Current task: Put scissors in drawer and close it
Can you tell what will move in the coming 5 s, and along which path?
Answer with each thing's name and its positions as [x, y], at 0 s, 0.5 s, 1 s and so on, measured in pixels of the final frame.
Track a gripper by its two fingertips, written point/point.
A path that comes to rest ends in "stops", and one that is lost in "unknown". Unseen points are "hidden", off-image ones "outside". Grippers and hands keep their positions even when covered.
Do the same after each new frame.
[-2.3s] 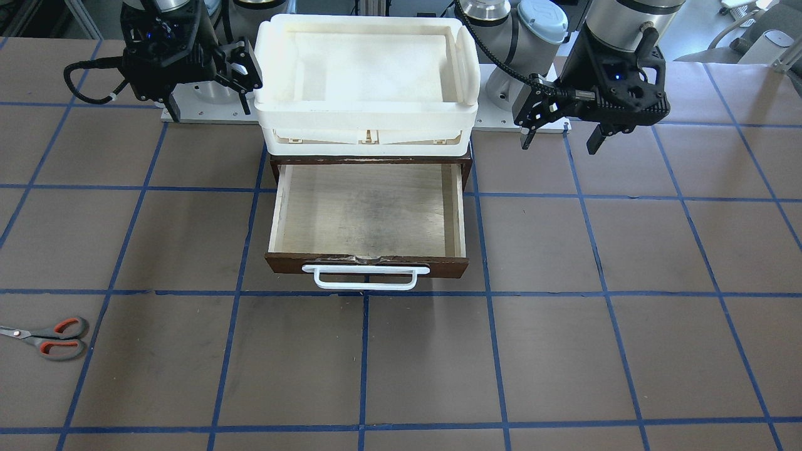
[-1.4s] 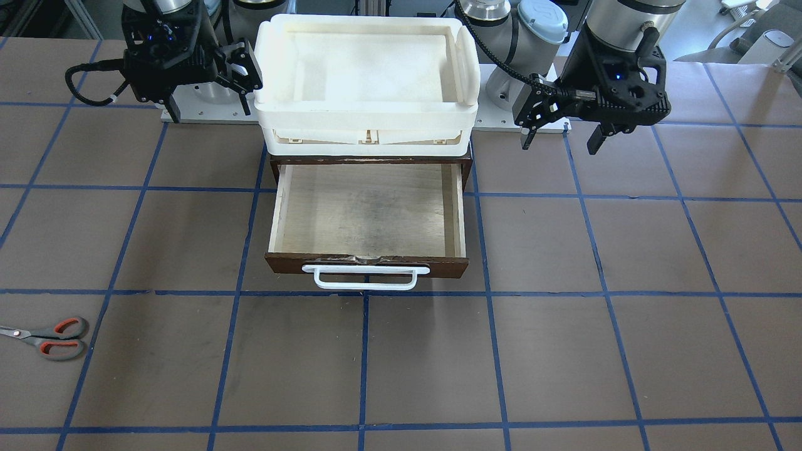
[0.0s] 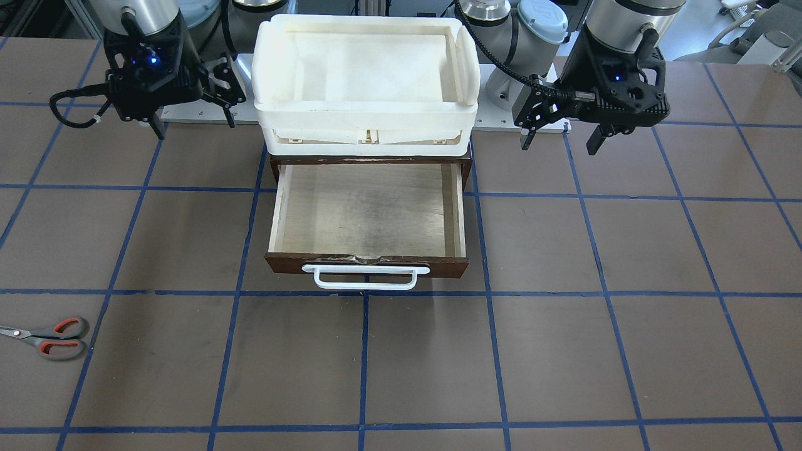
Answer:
left gripper: [162, 138]/[232, 125] [91, 199]/[155, 172] [24, 258]/[83, 219] [11, 291]/[54, 261] [1, 321]/[31, 298] [11, 338]/[37, 303] [20, 354]/[43, 308] [22, 357]/[42, 315] [21, 354]/[36, 324] [22, 349]/[31, 330] [23, 344]/[29, 330]

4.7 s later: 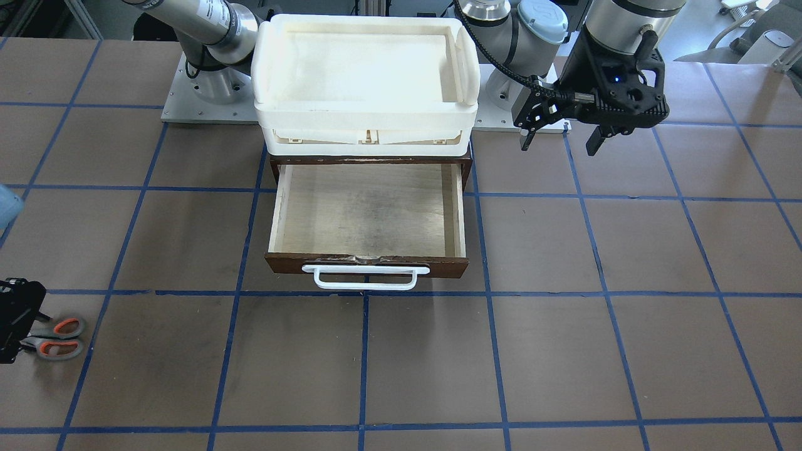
orange and grey scissors: [36, 337] [37, 333] [35, 331] [20, 324] [31, 294] [81, 252] [131, 209] [201, 206] [272, 204] [331, 204] [350, 209]
left gripper: [23, 347]/[29, 332] [23, 342]/[29, 328] [22, 339]/[27, 326] [8, 332]/[13, 318] [21, 301]/[22, 288] [68, 260]/[71, 247] [116, 219]/[121, 206] [186, 216]/[190, 202] [257, 213]/[260, 201] [317, 213]/[320, 200] [341, 219]/[342, 205]

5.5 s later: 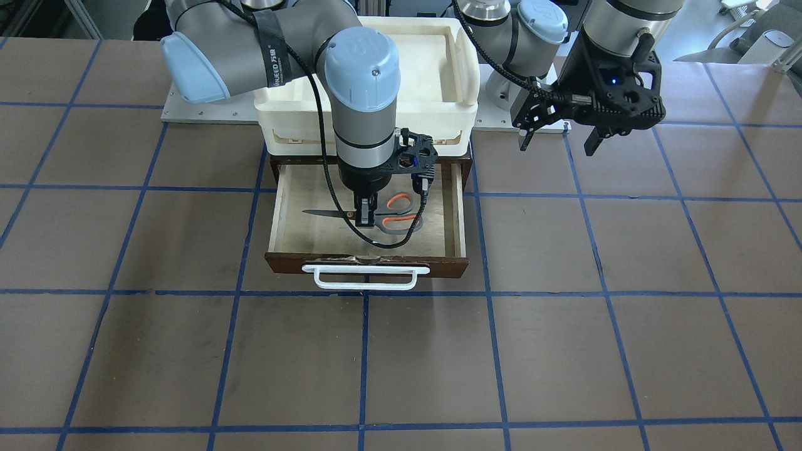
orange and grey scissors: [368, 214] [373, 214] [374, 219] [375, 225] stops
left gripper: [363, 224]/[365, 210] [371, 224]/[372, 210] [355, 228]/[356, 211] [336, 233]/[338, 212] [301, 234]/[309, 211] [205, 206]/[252, 168] [171, 177]/[236, 151] [161, 155]/[233, 148] [162, 145]/[232, 148] [157, 141]/[229, 144] [153, 137]/[226, 140]
right gripper: [523, 149]/[589, 154] [523, 149]/[589, 154] [523, 153]/[590, 159] [523, 158]/[592, 164] [525, 166]/[593, 172] [505, 210]/[577, 217] [473, 267]/[546, 275] [434, 312]/[501, 321] [398, 326]/[457, 336] [388, 320]/[445, 327] [378, 314]/[432, 319]

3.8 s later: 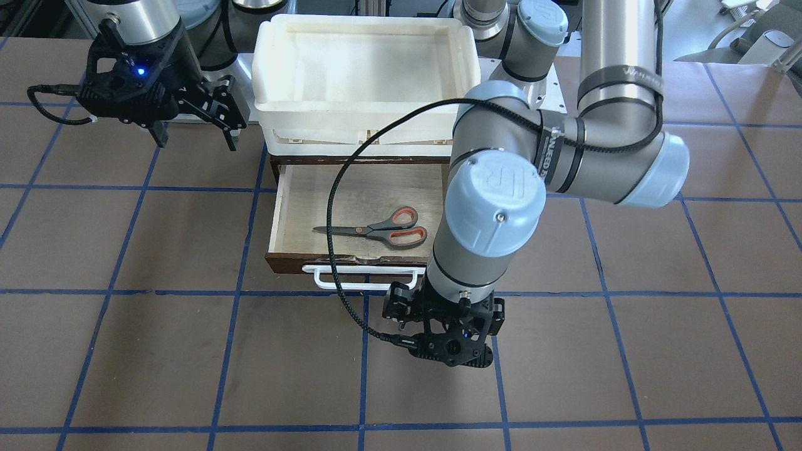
orange and grey scissors: [376, 229] [376, 229] [376, 229] [376, 229] [376, 229] [377, 224] [377, 215] [378, 203] [378, 192] [378, 182] hidden
wooden drawer with white handle: [367, 220] [367, 220] [367, 220] [367, 220] [367, 220] [368, 215] [370, 207] [372, 196] [372, 185] [372, 177] [372, 169]
left gripper: [163, 147]/[233, 149] [159, 142]/[230, 145] [155, 138]/[227, 142] stops
right gripper: [401, 328]/[461, 338] [391, 322]/[449, 330] [381, 316]/[436, 322] [371, 310]/[424, 313] [371, 299]/[424, 302] [372, 287]/[425, 290] [374, 274]/[426, 278] [375, 260]/[427, 264] [376, 246]/[427, 250] [377, 235]/[427, 239] [378, 226]/[428, 229]

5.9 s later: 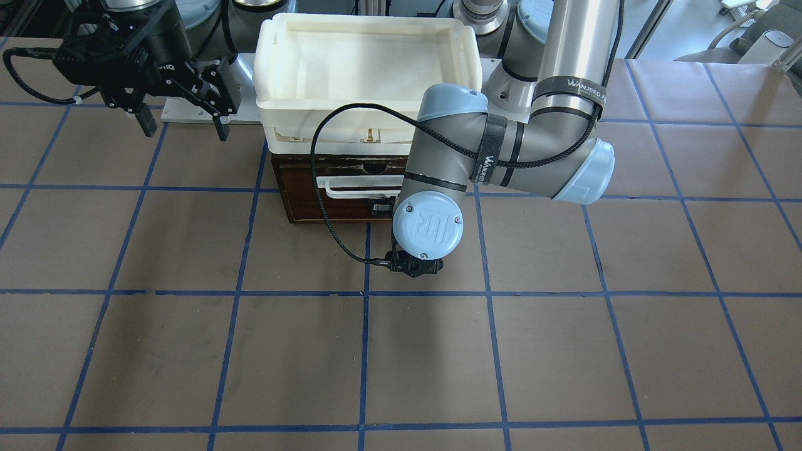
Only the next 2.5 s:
right gripper: [381, 209]/[430, 213] [388, 212]/[438, 216] [394, 214]/[447, 219] [417, 212]/[474, 217] [454, 207]/[516, 209] [492, 201]/[558, 202]

